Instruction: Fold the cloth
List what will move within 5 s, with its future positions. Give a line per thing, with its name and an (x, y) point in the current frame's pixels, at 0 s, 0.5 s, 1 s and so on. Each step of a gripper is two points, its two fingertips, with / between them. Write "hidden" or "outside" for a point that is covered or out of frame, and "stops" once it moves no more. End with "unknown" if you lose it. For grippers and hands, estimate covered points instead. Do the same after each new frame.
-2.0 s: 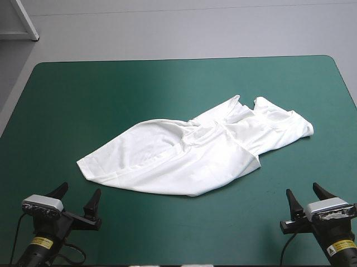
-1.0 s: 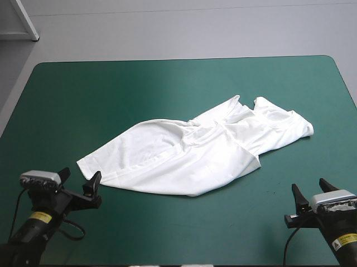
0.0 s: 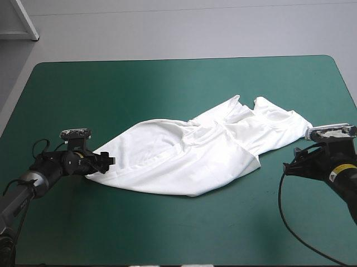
white T-shirt: (199, 147) (199, 147) (199, 147) (197, 135) (194, 102) (191, 69) (190, 66) (193, 110) (195, 118) (197, 117) (198, 117)
left gripper: (81, 160)/(102, 164) (90, 161)/(95, 163) (91, 161)/(94, 162) (91, 161)/(94, 162) outside outside outside (37, 99)/(40, 101) (53, 99)/(64, 100) (74, 99)/(93, 98) (80, 97)/(104, 100)
right gripper: (297, 150)/(325, 148) (298, 134)/(321, 134) (300, 126)/(317, 127) (296, 124)/(310, 126) outside outside outside (315, 53)/(319, 55) (301, 58)/(309, 59) (283, 64)/(297, 65) (285, 78)/(304, 78)

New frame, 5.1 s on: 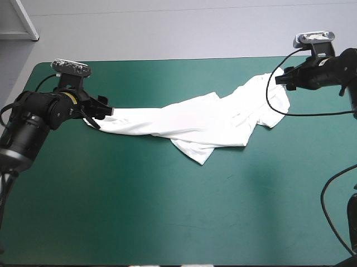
white T-shirt: (198, 117) (198, 117) (198, 117) (198, 117) (198, 117) (198, 117) (196, 109) (189, 91) (183, 72) (181, 85) (185, 121)
left gripper: (80, 97)/(104, 101) (123, 129)/(147, 140) (182, 149)/(197, 161) (194, 152)/(207, 163) (200, 154)/(203, 156) (200, 154)/(202, 156) (200, 154)/(202, 156) outside outside outside outside
right gripper: (288, 81)/(308, 81) (291, 116)/(312, 116) (296, 114)/(316, 114) (294, 109)/(314, 109) (285, 112)/(303, 112) (285, 108)/(295, 108) (286, 105)/(289, 106) outside outside outside outside

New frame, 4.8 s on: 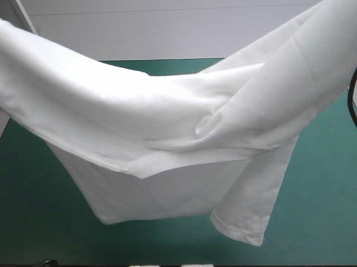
white T-shirt: (183, 121) (189, 121) (195, 116) (196, 122) (197, 125) stops
left gripper: outside (38, 17)/(43, 20) (106, 40)/(109, 42) (114, 58)/(126, 61) (113, 62)/(131, 65) (108, 76)/(128, 80) (112, 133)/(133, 139) (127, 170)/(147, 175) (136, 185)/(154, 188) (141, 188)/(150, 189) (141, 186)/(145, 187)
right gripper: outside outside (289, 21)/(293, 22) (266, 45)/(278, 46) (260, 60)/(278, 60) (273, 74)/(292, 74) (279, 106)/(299, 106) (281, 117)/(301, 117) (280, 115)/(300, 115) (278, 121)/(297, 122) (274, 128)/(287, 129)

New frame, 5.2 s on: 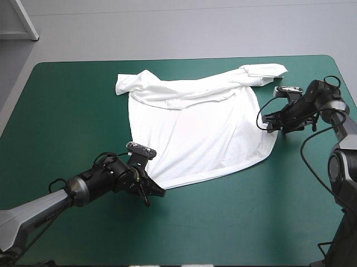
white T-shirt: (197, 125) (198, 115) (200, 106) (199, 90) (192, 77) (183, 90) (187, 73) (188, 38) (200, 74) (199, 98) (194, 121)
left gripper: (140, 186)/(143, 187) (139, 154)/(142, 156) (138, 123)/(141, 124) (117, 66)/(121, 68) (81, 2)/(84, 4) (72, 0)/(76, 2) outside outside (110, 41)/(113, 43) (117, 119)/(120, 120) (105, 170)/(109, 172)
right gripper: (271, 130)/(282, 131) (273, 110)/(281, 111) (275, 90)/(280, 91) (283, 49)/(286, 49) (294, 0)/(298, 1) outside outside outside (255, 33)/(258, 34) (250, 97)/(254, 98) (272, 165)/(275, 165)

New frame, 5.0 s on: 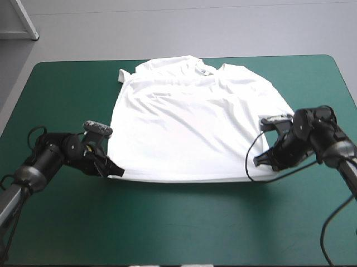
white T-shirt: (194, 122) (192, 140) (191, 157) (191, 162) (191, 162) (191, 162) (192, 162) (192, 162) (193, 162) (193, 161) (191, 136)
left gripper: (105, 173)/(108, 174) (94, 199)/(98, 200) (84, 224)/(87, 226) (71, 221)/(96, 229) (68, 187)/(94, 194) (73, 211)/(95, 217) (85, 222)/(101, 225) (101, 222)/(106, 223) (112, 205)/(116, 206) (114, 188)/(117, 190) (99, 144)/(102, 147)
right gripper: (273, 168)/(276, 169) (279, 203)/(282, 203) (284, 238)/(289, 238) (279, 233)/(303, 231) (282, 199)/(307, 197) (281, 207)/(305, 205) (280, 210)/(303, 208) (278, 211)/(302, 209) (273, 212)/(296, 210) (267, 215)/(283, 214) (271, 172)/(281, 171)

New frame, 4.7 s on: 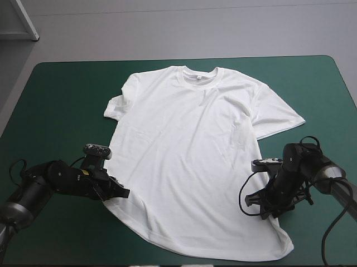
white T-shirt: (193, 160) (190, 120) (187, 81) (185, 57) (186, 89) (184, 80) (189, 33) (194, 44) (192, 77) (194, 112) (189, 151)
left gripper: (114, 184)/(117, 186) (90, 119)/(93, 121) (65, 54)/(68, 57) (46, 4)/(50, 7) outside outside outside (126, 21)/(129, 23) (128, 77)/(131, 79) (113, 143)/(116, 144) (79, 206)/(82, 209)
right gripper: (265, 217)/(277, 216) (275, 142)/(284, 142) (285, 67)/(292, 67) (293, 10)/(297, 11) outside outside outside (254, 30)/(257, 31) (248, 77)/(252, 77) (274, 154)/(277, 154) (281, 213)/(284, 213)

